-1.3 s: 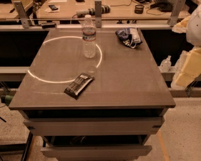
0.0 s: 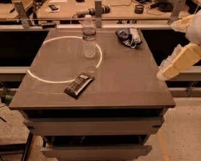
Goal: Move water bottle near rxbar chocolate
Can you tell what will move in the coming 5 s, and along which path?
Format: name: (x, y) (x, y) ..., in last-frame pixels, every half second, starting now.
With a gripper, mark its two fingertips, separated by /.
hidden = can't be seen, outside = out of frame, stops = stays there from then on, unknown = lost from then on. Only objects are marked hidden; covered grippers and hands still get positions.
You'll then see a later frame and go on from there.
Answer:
robot gripper: (160, 76)/(171, 26) (142, 70)/(159, 28) (127, 62)/(148, 29) (114, 53)/(135, 26) (111, 49)/(132, 25) (105, 51)/(124, 27) (96, 53)/(113, 29) (88, 53)/(107, 30) (83, 51)/(100, 30) (79, 46)/(91, 32) (81, 41)/(88, 31)

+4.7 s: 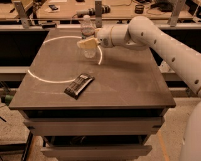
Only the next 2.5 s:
clear plastic water bottle: (88, 37) (91, 35) (94, 37) (95, 42) (95, 49) (95, 54)
robot gripper: (78, 44)/(88, 32) (82, 39)/(88, 30) (85, 40)/(88, 32) (86, 44)/(90, 37) (85, 50)/(90, 43) (84, 56)/(89, 49)

